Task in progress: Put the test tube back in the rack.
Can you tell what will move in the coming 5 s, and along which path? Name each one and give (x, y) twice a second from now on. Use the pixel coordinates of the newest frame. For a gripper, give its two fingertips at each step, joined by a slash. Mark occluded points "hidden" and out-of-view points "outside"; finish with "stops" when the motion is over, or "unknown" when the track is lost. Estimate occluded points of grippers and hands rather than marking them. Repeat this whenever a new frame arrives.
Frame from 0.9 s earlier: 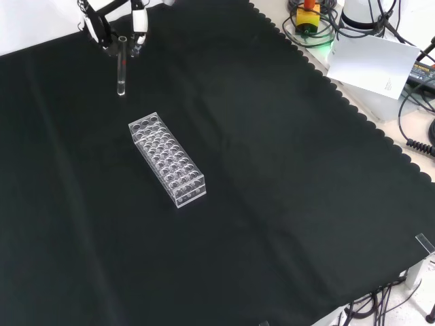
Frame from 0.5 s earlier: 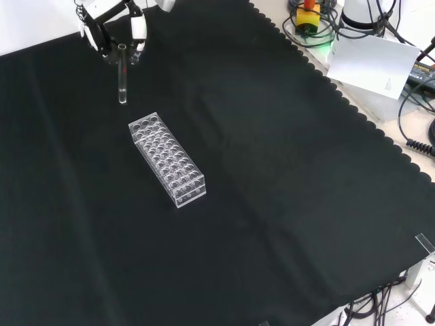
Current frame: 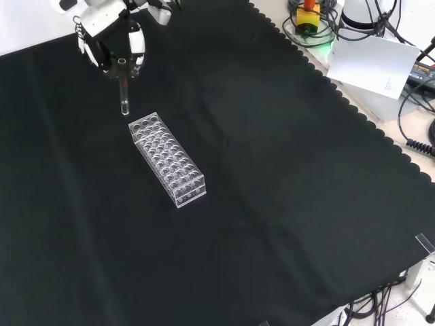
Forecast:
glass test tube: (124, 88) (128, 99) (131, 104) (135, 112) (136, 115) (139, 116) (142, 118) (142, 119) (142, 120) (144, 124) (146, 130)
black and white robot gripper: (115, 75)/(131, 73) (118, 88)/(133, 86) (120, 94)/(136, 92) (124, 102)/(139, 99) (126, 105)/(141, 102) (128, 107)/(143, 104) (131, 109)/(146, 105) (133, 111)/(147, 107) (134, 113)/(149, 109) (136, 118)/(150, 113) (137, 125)/(151, 121)

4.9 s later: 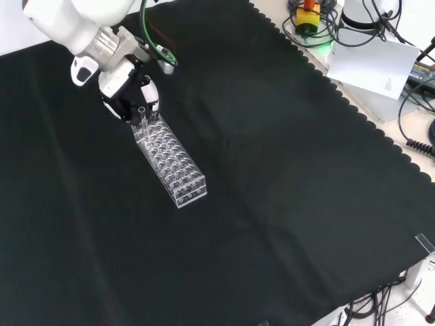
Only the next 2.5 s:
glass test tube: (145, 128) (149, 137) (153, 138) stops
clear plastic test tube rack: (169, 160) (172, 162) (175, 163) stops
black and white robot gripper: (137, 123)/(151, 119) (139, 132)/(154, 128) (143, 138)/(158, 132) (141, 139)/(161, 133) (126, 127)/(153, 118) (111, 115)/(145, 103)

